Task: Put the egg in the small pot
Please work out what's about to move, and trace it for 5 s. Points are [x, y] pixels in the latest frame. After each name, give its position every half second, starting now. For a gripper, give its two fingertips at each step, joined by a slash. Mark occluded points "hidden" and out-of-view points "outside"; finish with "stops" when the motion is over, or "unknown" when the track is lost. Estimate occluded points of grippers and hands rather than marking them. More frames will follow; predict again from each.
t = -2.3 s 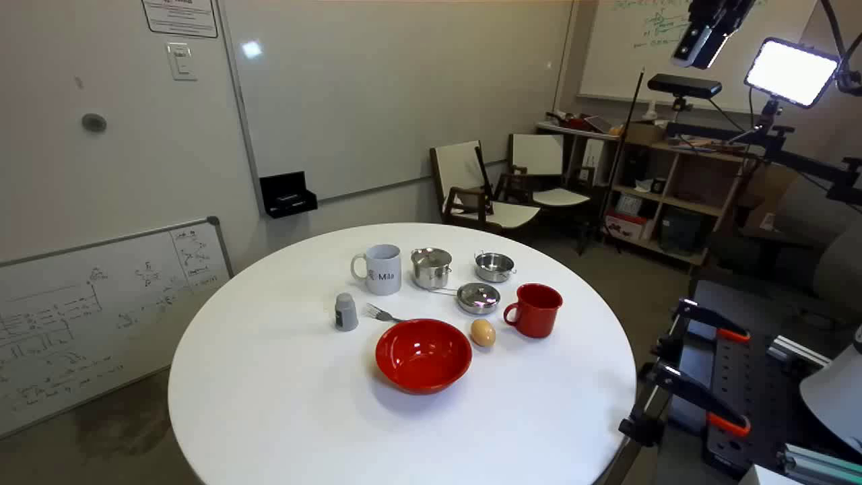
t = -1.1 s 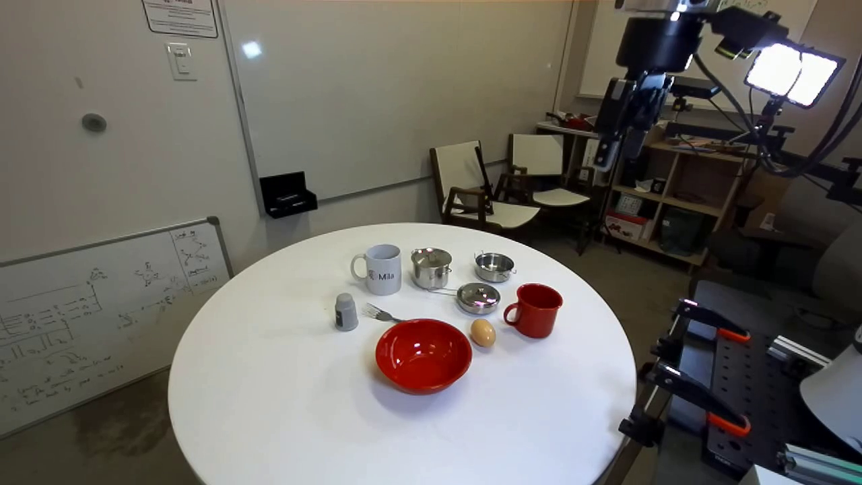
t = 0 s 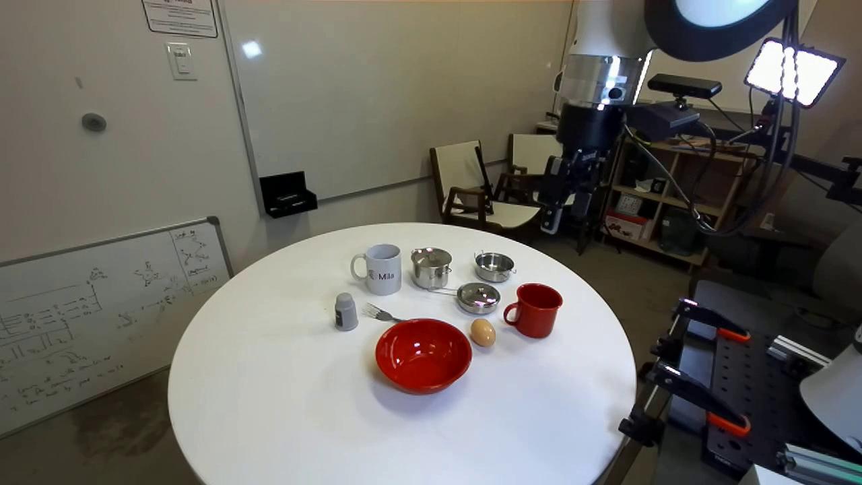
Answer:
brown egg: [482, 333] [482, 333] [482, 333] [482, 333] [482, 333] [482, 333] [482, 333] [482, 329] [482, 309] [482, 288] [488, 257]
gripper: [573, 214]/[545, 229] [561, 248]/[528, 262] [525, 276]/[489, 289] [501, 305]/[463, 317] [499, 311]/[462, 323] [500, 317]/[462, 328] [500, 322]/[465, 332] [495, 328]/[469, 335] [490, 330]/[470, 335] [488, 306]/[469, 311] [492, 257]/[473, 262]

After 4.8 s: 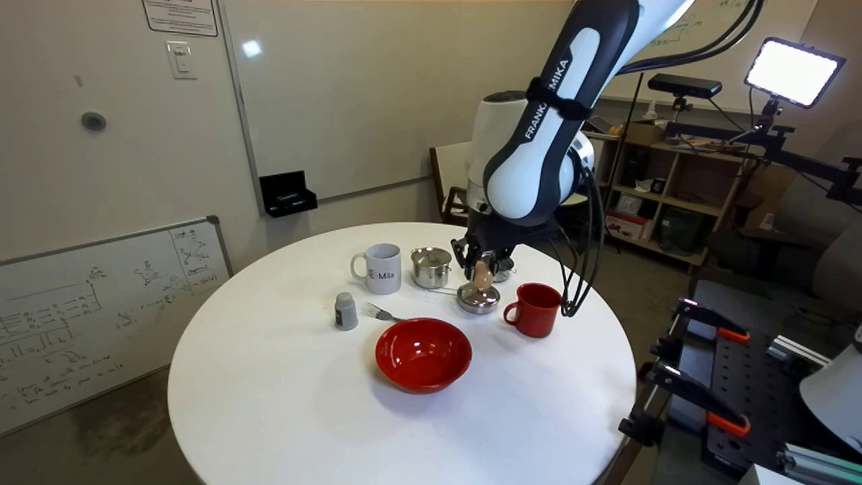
brown egg: [482, 276] [492, 247] [498, 251] [502, 265] [496, 254] [496, 252] [499, 257] [497, 263] stops
gripper: [488, 276]/[469, 280] [500, 240]/[482, 245] [501, 246]/[483, 252] [510, 266]/[492, 267] [502, 254]/[485, 254] [505, 250]/[488, 251] [506, 257]/[489, 258] [505, 263]/[489, 264] [510, 259]/[483, 262] [510, 252]/[482, 255] [503, 225]/[471, 227]

